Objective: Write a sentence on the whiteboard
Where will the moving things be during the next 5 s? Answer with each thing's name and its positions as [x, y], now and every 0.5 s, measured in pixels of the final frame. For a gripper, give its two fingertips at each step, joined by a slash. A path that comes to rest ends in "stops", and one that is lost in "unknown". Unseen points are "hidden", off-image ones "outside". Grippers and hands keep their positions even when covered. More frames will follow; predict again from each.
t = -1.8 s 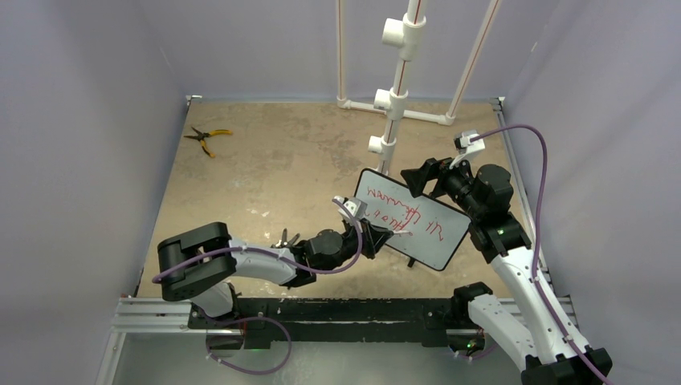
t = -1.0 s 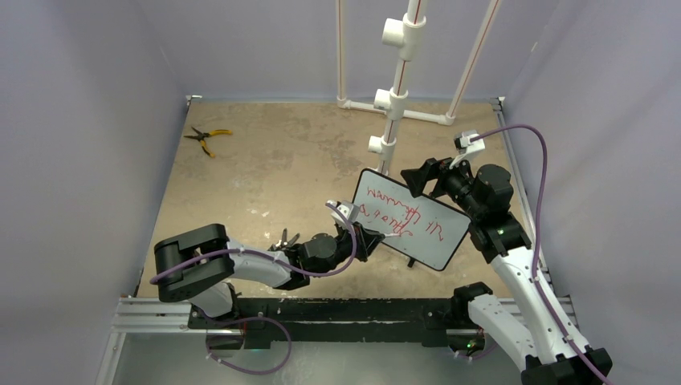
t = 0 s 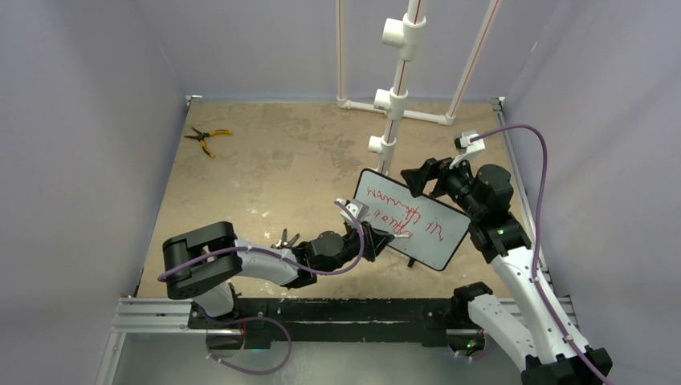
white marker with red ink: [387, 236] [390, 238] [394, 239] [397, 240] [400, 240] [398, 238] [395, 240] [391, 244] [393, 243] [400, 239] [401, 241]
robot's left gripper: [391, 233]/[393, 235] [395, 233]/[396, 235] [403, 237]/[405, 238] [401, 237]/[403, 238] [404, 237]/[406, 239] [404, 234]/[406, 235] [400, 237]/[402, 239] [397, 241]/[399, 243] [397, 242]/[399, 243] [404, 236]/[406, 238] [406, 239]/[408, 240]

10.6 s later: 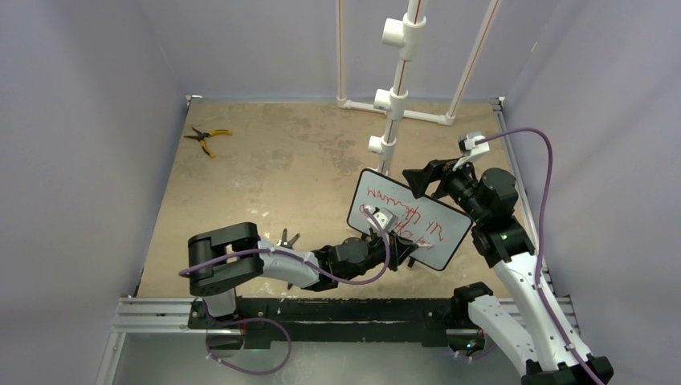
white marker with red ink: [411, 246] [408, 248] [406, 250] [412, 251] [417, 250] [414, 251] [411, 253] [414, 254] [419, 251] stops
robot's left gripper: [415, 242]/[417, 244] [412, 244]/[414, 246] [411, 247]/[414, 249] [416, 250]/[418, 252] [424, 246]/[426, 248] [421, 246]/[423, 248] [414, 250]/[416, 251] [420, 250]/[422, 252] [424, 249]/[425, 251] [431, 240]/[433, 242] [428, 245]/[430, 247]

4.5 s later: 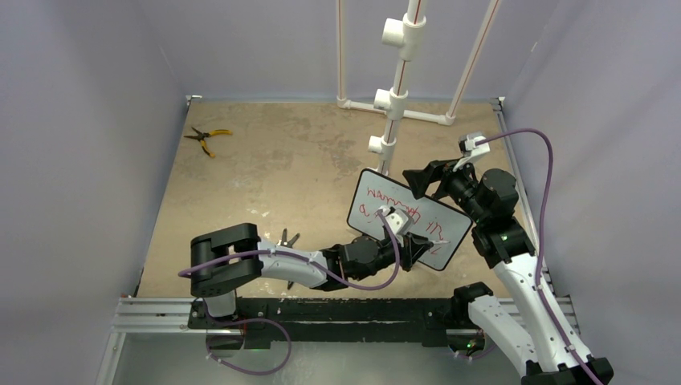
white marker with red ink: [426, 245] [421, 249] [417, 253] [416, 255] [421, 253] [421, 255] [418, 260] [416, 263] [418, 263] [414, 263] [376, 243]
robot's left gripper: [431, 240]/[433, 242] [428, 245]/[430, 247] [420, 251]/[422, 253] [420, 251]/[422, 253] [428, 248]/[429, 250] [429, 250]/[431, 252] [426, 254]/[428, 256] [424, 260]/[426, 263] [425, 258]/[427, 261] [422, 261]/[423, 263] [381, 242]/[383, 244]

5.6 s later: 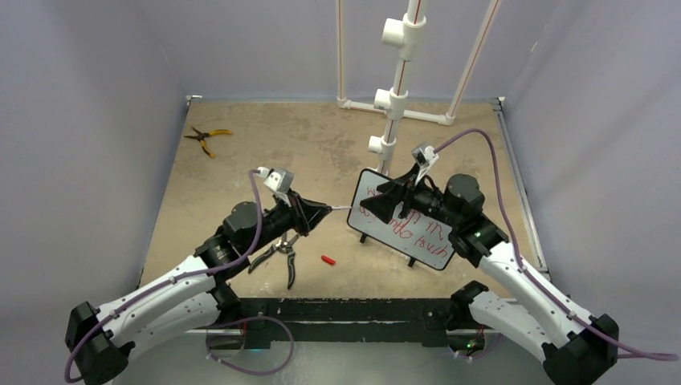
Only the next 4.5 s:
white marker with red ink: [326, 207] [321, 205] [316, 203] [315, 200] [322, 195] [327, 192] [333, 191] [333, 194] [331, 194] [316, 195]
robot's left gripper: [328, 205]/[330, 206] [309, 199]/[310, 199] [311, 198]/[313, 199] [314, 201]/[316, 202] [321, 208]/[327, 216] [319, 213]/[332, 229] [324, 210]/[340, 224] [330, 204]/[342, 215] [337, 206]/[338, 208] [319, 207]/[321, 209]
robot's right gripper: [361, 201]/[376, 187] [342, 200]/[349, 205] [321, 194]/[327, 206] [319, 190]/[322, 197] [322, 189]/[322, 190] [330, 181]/[330, 182] [334, 179]/[334, 179] [329, 187]/[329, 187] [328, 190]/[330, 189] [325, 207]/[342, 196]

